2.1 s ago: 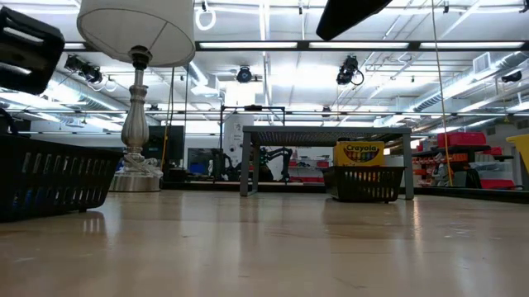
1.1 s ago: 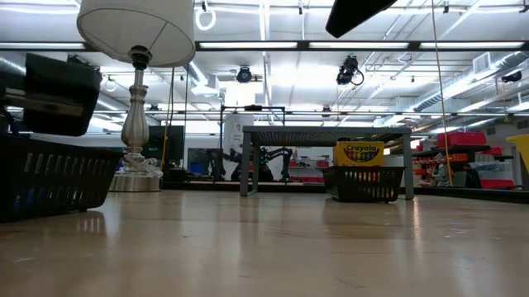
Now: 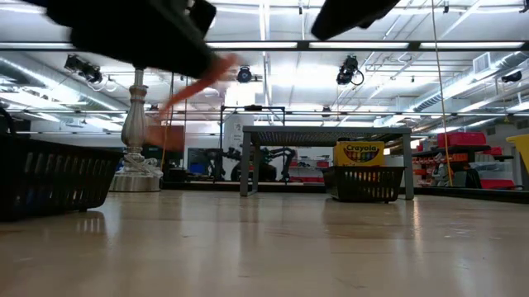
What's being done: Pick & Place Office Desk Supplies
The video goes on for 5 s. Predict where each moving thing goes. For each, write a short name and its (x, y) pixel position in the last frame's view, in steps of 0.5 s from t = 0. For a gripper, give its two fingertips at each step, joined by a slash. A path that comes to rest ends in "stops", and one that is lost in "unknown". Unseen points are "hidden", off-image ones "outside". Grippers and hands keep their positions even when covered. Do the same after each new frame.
orange band: (184, 106) (256, 83) (283, 97) (292, 108) (300, 119) (303, 119) (305, 120) (383, 78) (484, 46) hidden hidden
robot's left gripper: (214, 72)/(214, 72) (278, 60)/(278, 60) (284, 72)/(284, 72) (282, 62)/(282, 62) outside outside (115, 23)/(99, 12) (129, 55)/(119, 50) (135, 75)/(127, 71) (135, 85)/(128, 82) (135, 87)/(128, 84)
robot's right gripper: outside/(318, 33) (288, 76)/(288, 97) (275, 76)/(286, 96) (287, 104)/(287, 104) (289, 105)/(289, 105) (296, 101)/(296, 101) (298, 102)/(298, 102) (322, 106)/(322, 106) outside outside outside

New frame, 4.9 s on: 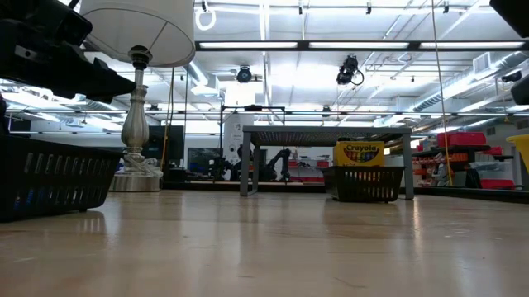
black plastic basket: (363, 184) (363, 184) (363, 184) (363, 184) (363, 184) (363, 184) (363, 184) (369, 185) (382, 184) (393, 165) (367, 123)
yellow Crayola crayon box: (359, 167) (359, 167) (359, 167) (359, 167) (359, 167) (359, 167) (359, 167) (362, 168) (371, 165) (381, 143) (362, 104)
robot's right gripper: outside outside outside (406, 131)/(387, 130) (371, 165)/(363, 162) (368, 171)/(360, 165) (366, 173)/(358, 168) (377, 194)/(371, 188) (387, 191)/(387, 191) (395, 171)/(395, 171) (381, 104)/(380, 104)

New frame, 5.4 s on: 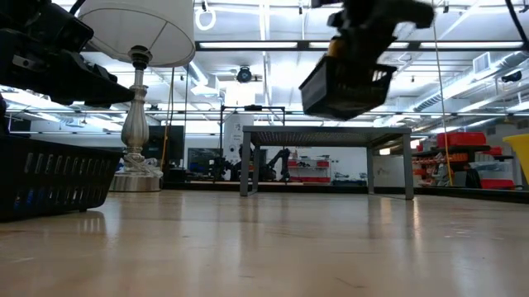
black plastic basket: (346, 89) (327, 101) (318, 110) (343, 111) (353, 111) stops
yellow Crayola crayon box: (346, 73) (328, 86) (318, 98) (340, 102) (350, 102) stops
robot's right gripper: (350, 85)/(350, 85) (312, 89)/(312, 89) (316, 111)/(316, 111) (343, 112)/(343, 112) (350, 113)/(350, 113) (356, 113)/(353, 112) (370, 111)/(368, 111) (369, 111)/(369, 111) (370, 111)/(369, 111) (370, 110)/(367, 109) (358, 96)/(353, 94)

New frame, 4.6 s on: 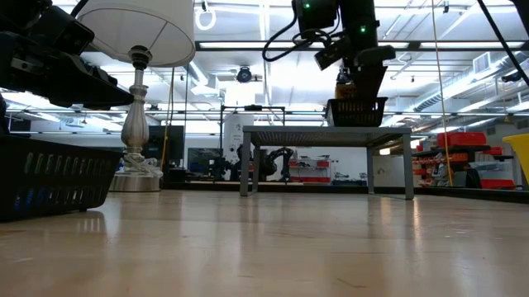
yellow plastic basket: (522, 155) (522, 155) (522, 155) (522, 155) (522, 155) (522, 155) (484, 185) (303, 181) (303, 181) (303, 181) (297, 176)
robot's left gripper: (133, 99)/(126, 96) (133, 99)/(126, 96) (132, 102)/(125, 100) (131, 105)/(124, 103) (131, 105)/(124, 103) (131, 105)/(124, 103) (131, 105)/(124, 103) (131, 105)/(124, 103) (131, 106)/(123, 104) stops
robot's right gripper: (370, 109)/(367, 108) (352, 88)/(347, 86) (337, 17)/(325, 36) outside outside outside outside (454, 172)/(454, 172) (474, 147)/(440, 145) (432, 146)/(374, 137) (378, 171)/(353, 163)

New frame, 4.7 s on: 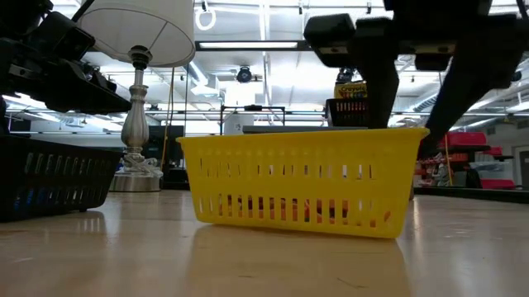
black plastic basket: (355, 113) (355, 113) (355, 113) (355, 113) (355, 113) (360, 113) (363, 113) (365, 113) stops
yellow plastic basket: (303, 181) (293, 173) (283, 149) (275, 65) (287, 91) (301, 102) (305, 105) (307, 107) (309, 109) stops
robot's right gripper: (418, 159)/(372, 150) (365, 177)/(352, 172) (336, 151)/(334, 150) (298, 55)/(297, 54) (295, 82)/(295, 82) (310, 94)/(309, 94) (318, 96)/(318, 96) (318, 98)/(317, 97) (315, 97)/(313, 94) (314, 94)/(310, 92) (276, 85)/(276, 85)

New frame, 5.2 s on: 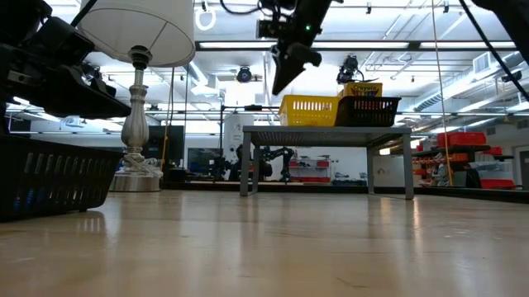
robot's left gripper: (130, 112)/(122, 111) (130, 112)/(123, 110) (130, 112)/(122, 110) (129, 115)/(121, 113) (129, 116)/(121, 115) (129, 117)/(121, 115) (129, 117)/(121, 115) (129, 117)/(121, 115) (128, 117)/(120, 116) (75, 103)/(59, 97) outside
robot's right gripper: (272, 92)/(272, 92) (281, 112)/(281, 112) (279, 99)/(278, 98) (321, 91)/(315, 92) (322, 99)/(318, 102) (318, 110)/(316, 110) (319, 108)/(318, 108) (318, 104)/(315, 105) (297, 76)/(292, 77) (285, 46)/(269, 49) (339, 72)/(314, 72)

